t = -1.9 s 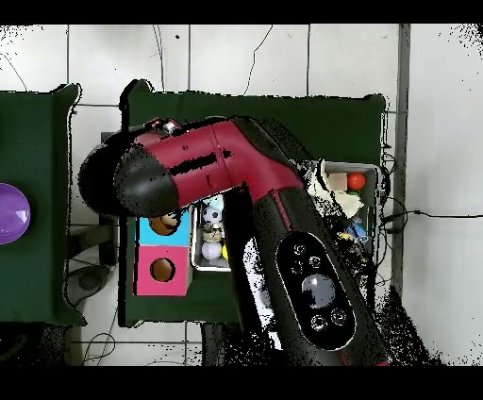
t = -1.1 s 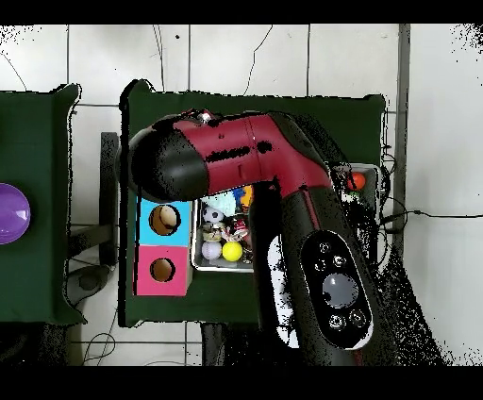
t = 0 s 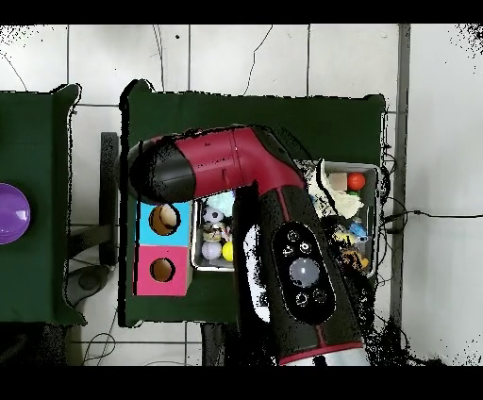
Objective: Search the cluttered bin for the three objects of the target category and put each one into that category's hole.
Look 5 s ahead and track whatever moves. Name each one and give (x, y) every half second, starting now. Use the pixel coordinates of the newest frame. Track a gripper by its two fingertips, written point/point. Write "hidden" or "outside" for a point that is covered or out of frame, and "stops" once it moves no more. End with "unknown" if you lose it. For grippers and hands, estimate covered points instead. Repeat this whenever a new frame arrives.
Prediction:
gripper: (188, 144)/(188, 144) (175, 150)/(175, 150) (166, 154)/(166, 154) (175, 161)/(175, 161) (179, 169)/(179, 169) (174, 170)/(174, 170) (164, 173)/(164, 173) (152, 173)/(152, 173) (148, 172)/(148, 172) (151, 171)/(151, 171) (162, 169)/(162, 169)

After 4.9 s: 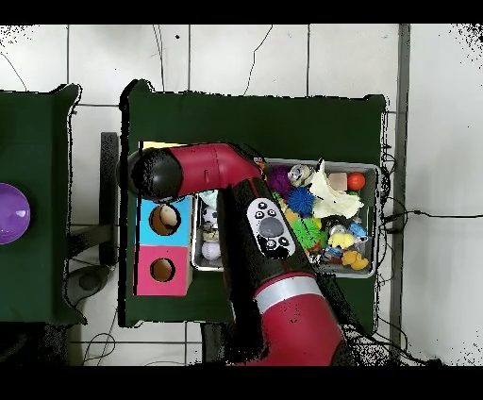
gripper: (161, 169)/(161, 169) (164, 169)/(164, 169) (162, 171)/(162, 171) (169, 170)/(169, 170) (169, 167)/(169, 167) (164, 169)/(172, 165) (168, 166)/(170, 165) (169, 166)/(170, 166) (168, 168)/(169, 167) (171, 174)/(171, 174) (172, 173)/(172, 173)

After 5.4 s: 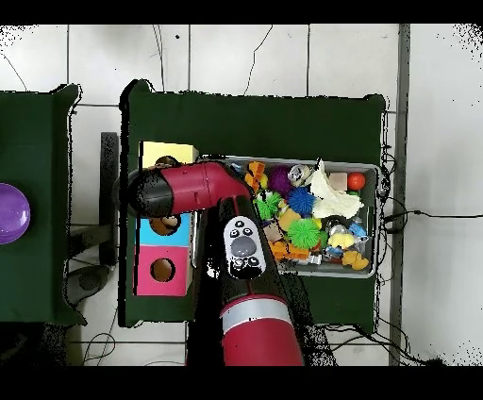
gripper: (171, 174)/(171, 174) (179, 183)/(179, 183) (196, 177)/(196, 177) (220, 180)/(220, 180) (240, 196)/(240, 196) (238, 205)/(253, 199) (224, 196)/(238, 189) (212, 198)/(225, 190) (220, 216)/(232, 208) (215, 226)/(227, 217) (209, 233)/(219, 223)

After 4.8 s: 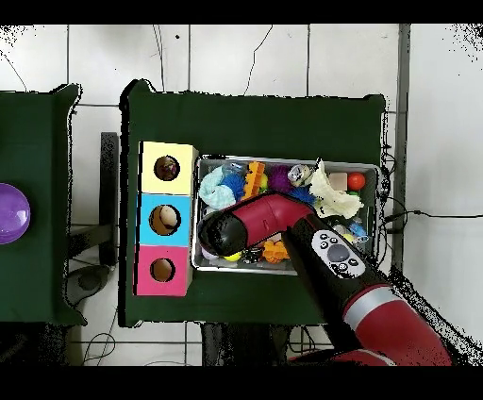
gripper: (210, 233)/(220, 223) (208, 235)/(218, 224) (214, 240)/(223, 228) (219, 239)/(227, 227) (217, 241)/(224, 229) (217, 242)/(223, 230) (218, 244)/(223, 231) (220, 245)/(224, 231) (222, 245)/(225, 232) (227, 239)/(227, 239) (228, 238)/(228, 238)

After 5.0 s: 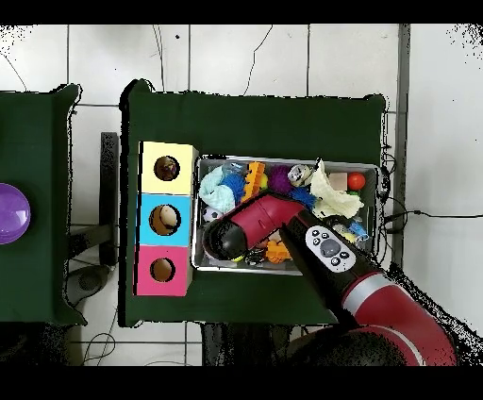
gripper: (228, 238)/(228, 238) (229, 237)/(229, 237) (232, 227)/(232, 227) (219, 222)/(219, 222) (194, 218)/(194, 218) (166, 205)/(166, 205) (140, 187)/(140, 187) (143, 174)/(143, 174) (152, 163)/(152, 163) (154, 157)/(154, 157) (168, 159)/(168, 159)

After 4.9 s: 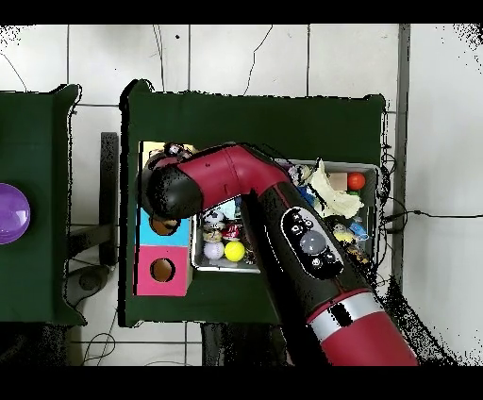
pink and white crumpled wrapper: (162, 160) (164, 162) hidden hidden hidden hidden hidden hidden (170, 167) stops
gripper: (164, 158)/(164, 158) (176, 162)/(176, 162) (174, 173)/(174, 173) (159, 173)/(159, 173) (162, 171)/(162, 171) (163, 170)/(172, 157) (162, 163)/(172, 150) (172, 156)/(183, 144) (226, 171)/(238, 159) (294, 199)/(305, 187) (299, 204)/(307, 190)

